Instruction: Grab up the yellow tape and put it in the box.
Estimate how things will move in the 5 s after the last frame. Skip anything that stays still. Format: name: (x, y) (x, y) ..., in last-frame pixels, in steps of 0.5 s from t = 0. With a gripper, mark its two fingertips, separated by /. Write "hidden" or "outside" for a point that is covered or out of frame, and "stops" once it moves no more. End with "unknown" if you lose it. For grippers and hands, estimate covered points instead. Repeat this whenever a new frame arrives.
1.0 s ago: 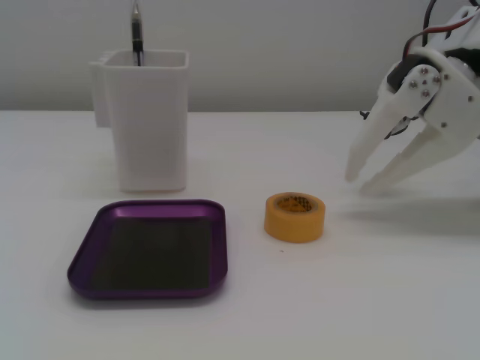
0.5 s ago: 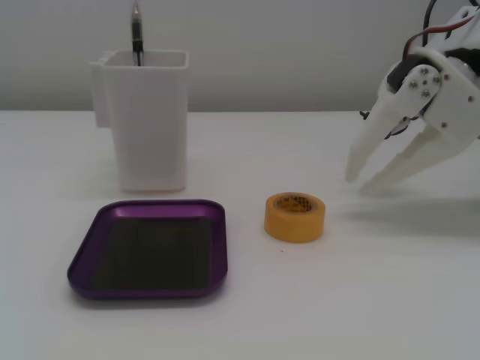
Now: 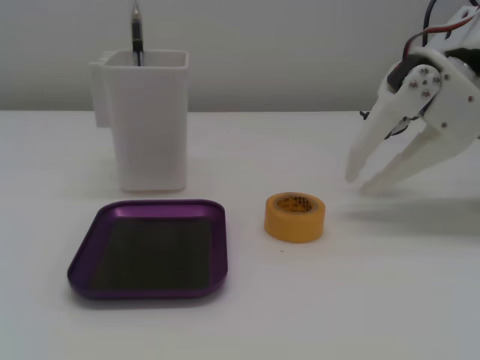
yellow tape roll: (295, 217) (295, 217) (295, 217) (295, 217) (292, 215) (286, 211) (280, 207) (279, 206) (279, 206) (284, 207) (308, 201)
white robot gripper: (349, 180)/(361, 192) (345, 173)/(357, 186) (341, 168)/(353, 182) (334, 128)/(346, 142) (337, 160)/(360, 170) (325, 190)/(364, 196) (314, 219)/(368, 221) (290, 192)/(343, 200) (279, 187)/(330, 197) (290, 206)/(333, 214) (317, 201)/(341, 209)

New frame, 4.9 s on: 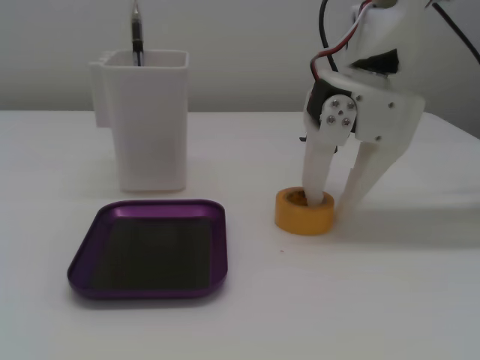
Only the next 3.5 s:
yellow tape roll: (305, 211) (321, 161) (311, 145) (233, 200) (156, 225) (150, 246) (146, 259) (146, 259)
white robot gripper: (314, 210)/(338, 216) (330, 164)/(351, 180) (319, 151)/(340, 172) (242, 204)/(264, 227) (164, 217)/(190, 235) (140, 178)/(188, 194) (180, 118)/(234, 143) (317, 27)/(354, 78)

